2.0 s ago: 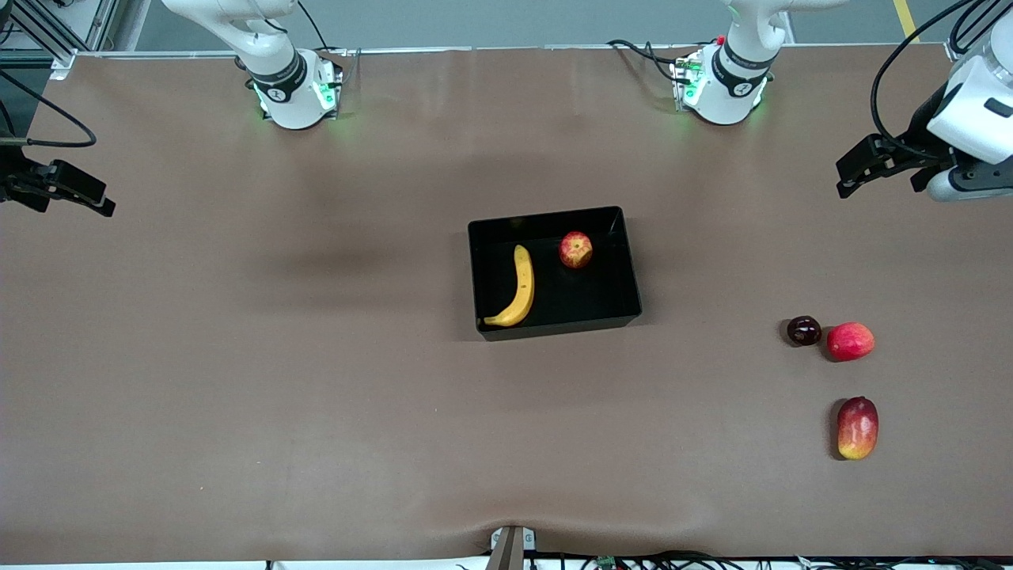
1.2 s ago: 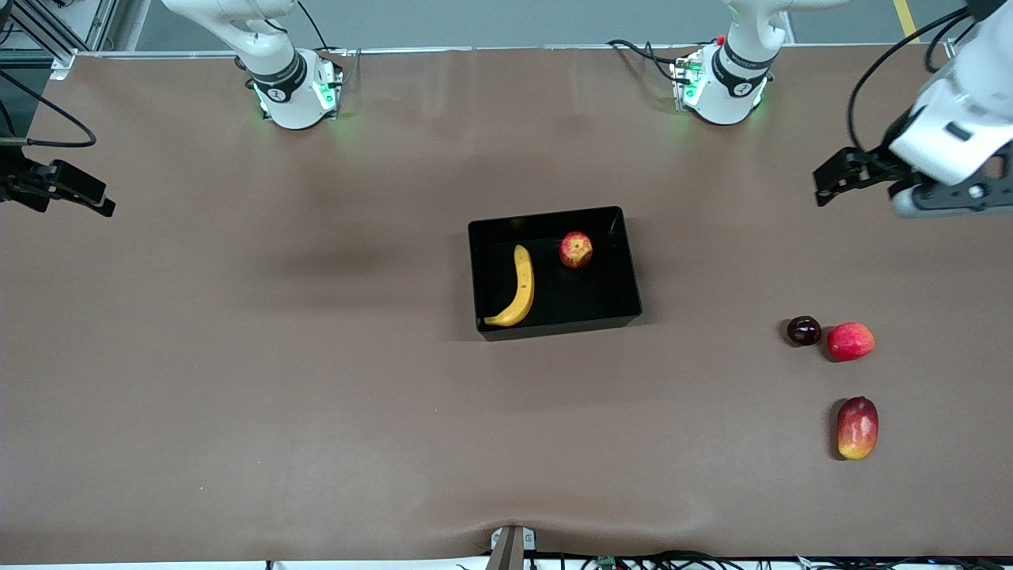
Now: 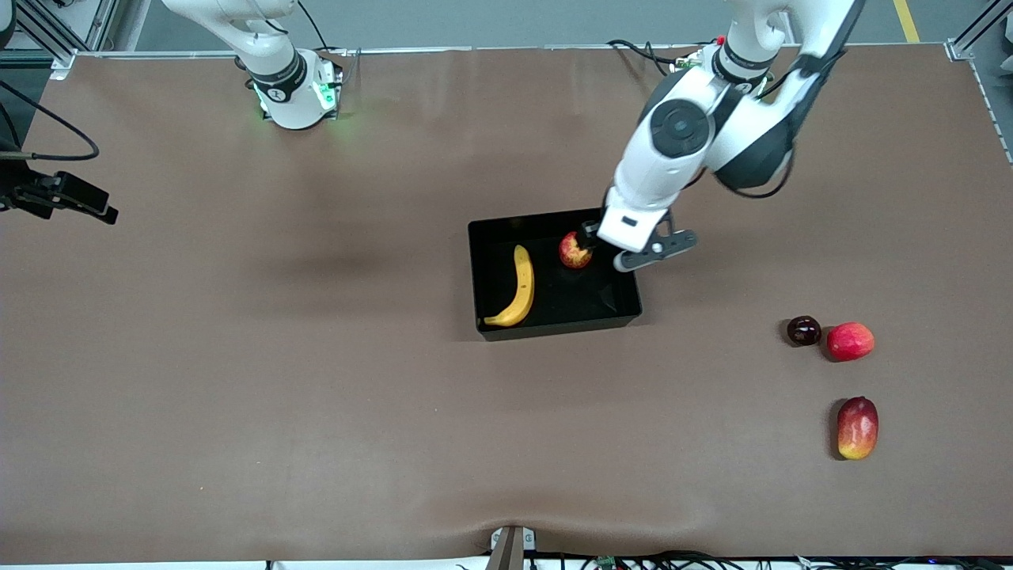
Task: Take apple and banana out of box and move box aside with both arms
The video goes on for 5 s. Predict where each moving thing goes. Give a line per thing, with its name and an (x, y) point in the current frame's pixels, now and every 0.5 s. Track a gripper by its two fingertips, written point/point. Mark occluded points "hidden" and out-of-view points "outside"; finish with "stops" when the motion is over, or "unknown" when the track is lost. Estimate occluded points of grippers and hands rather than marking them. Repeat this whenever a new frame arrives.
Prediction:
red-yellow apple: (576, 250) hidden hidden hidden hidden hidden (644, 291) (715, 348) (755, 385) hidden (782, 405)
robot's left gripper: (591, 249)/(634, 233) (559, 254)/(598, 236) (554, 246)/(591, 230) (558, 249)/(595, 234) (562, 255)/(588, 244) (578, 253)/(609, 239) (627, 285)/(661, 272) (697, 340)/(731, 329) (737, 375)/(774, 372) (774, 394)/(812, 399) (769, 398)/(805, 402)
robot's right gripper: (53, 213)/(113, 218) (68, 228)/(125, 234) (85, 240)/(140, 245) (96, 239)/(151, 244) (111, 241)/(166, 243) (128, 241)/(182, 243) stops

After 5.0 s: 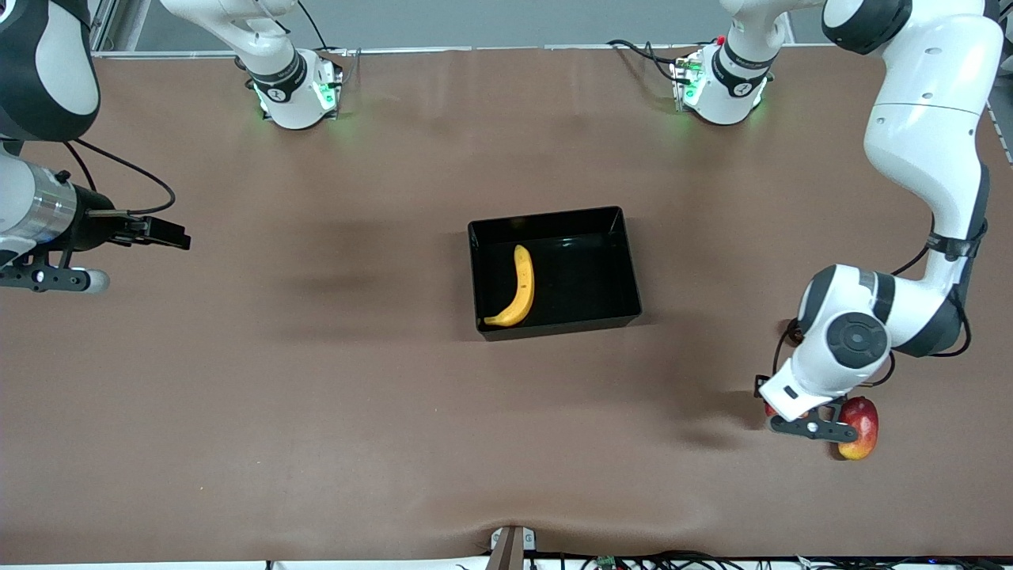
red-yellow apple: (782, 405) (802, 402) (793, 385) stops
robot's left gripper: (769, 398)/(805, 402) (786, 392)/(820, 393) (775, 377)/(808, 376) (773, 376)/(814, 376) (764, 374)/(813, 377) (711, 351)/(760, 350) (581, 280)/(629, 282) (515, 272)/(558, 273) (504, 284)/(545, 281) (515, 286)/(530, 285) (514, 293)/(529, 292)
robot's right gripper: (133, 240)/(187, 243) (132, 240)/(186, 243) (132, 240)/(186, 243) (131, 240)/(185, 243) (129, 241)/(183, 245) (123, 252)/(178, 255) (132, 242)/(186, 246) (136, 240)/(190, 243) (143, 242)/(197, 244) (175, 246)/(226, 248) (201, 243)/(251, 247)

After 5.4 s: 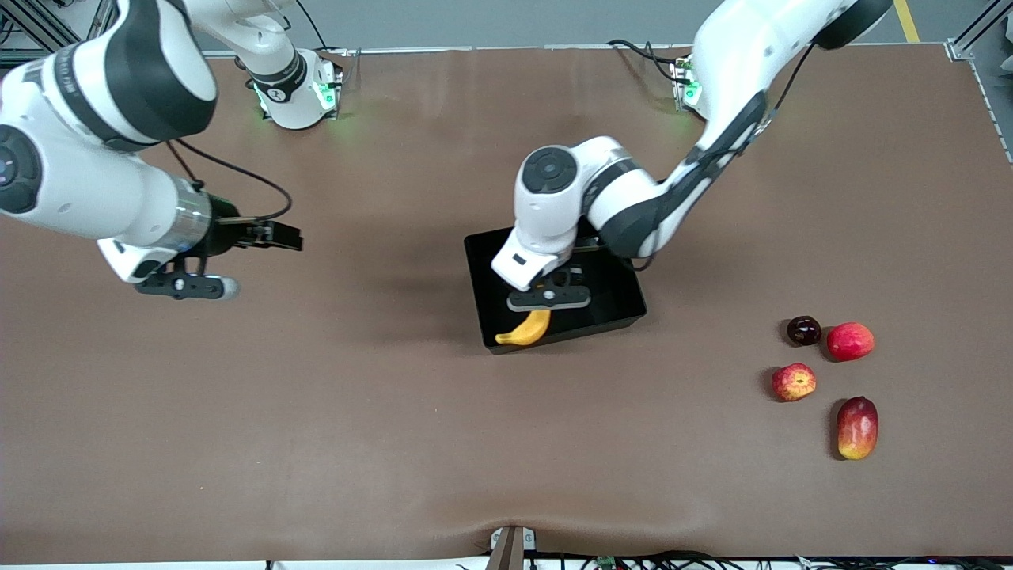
yellow banana: (532, 309) (621, 346) (710, 384) (787, 417) (787, 420) (787, 423) (787, 420) (784, 414) (789, 411) stops
black box: (554, 280) (554, 280) (554, 280) (550, 281) (520, 288) (490, 296) (377, 303) (253, 290) (215, 280) stops
robot's left gripper: (533, 299)/(550, 298) (643, 339)/(662, 339) (765, 380)/(784, 388) (804, 417)/(821, 429) (801, 423)/(817, 435) (793, 421)/(809, 432) (792, 415)/(807, 425) (789, 410)/(804, 421) (795, 407)/(809, 419) (802, 407)/(816, 418) (792, 401)/(828, 427)
robot's right gripper: (248, 242)/(299, 244) (333, 272)/(380, 276) (449, 301)/(491, 300) (467, 301)/(489, 298) (475, 304)/(477, 304) (422, 306)/(425, 306) (290, 309)/(293, 309) (168, 296)/(171, 296) (136, 284)/(138, 284) (143, 286)/(157, 286) (75, 331)/(121, 320)

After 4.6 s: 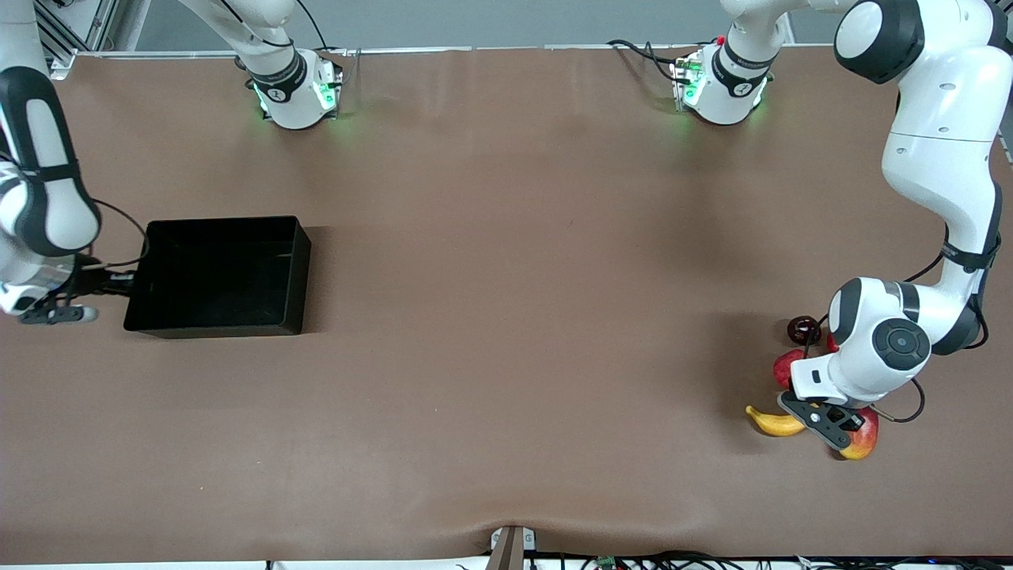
robot's left gripper: (801, 406)/(816, 418) (791, 404)/(833, 434) (793, 399)/(839, 428) (801, 384)/(853, 406) (796, 374)/(852, 389) (806, 343)/(868, 356) (830, 332)/(897, 341) (863, 327)/(931, 332) (849, 278)/(920, 280) (829, 250)/(901, 253) (840, 226)/(911, 227)
robot's right gripper: (131, 293)/(153, 291) (69, 346)/(119, 332) (68, 304)/(121, 303) (41, 187)/(105, 186) (49, 172)/(111, 174) (42, 174)/(108, 177) (35, 175)/(101, 177) (37, 175)/(103, 177) (36, 164)/(102, 166) (32, 162)/(99, 165) (28, 148)/(95, 151)

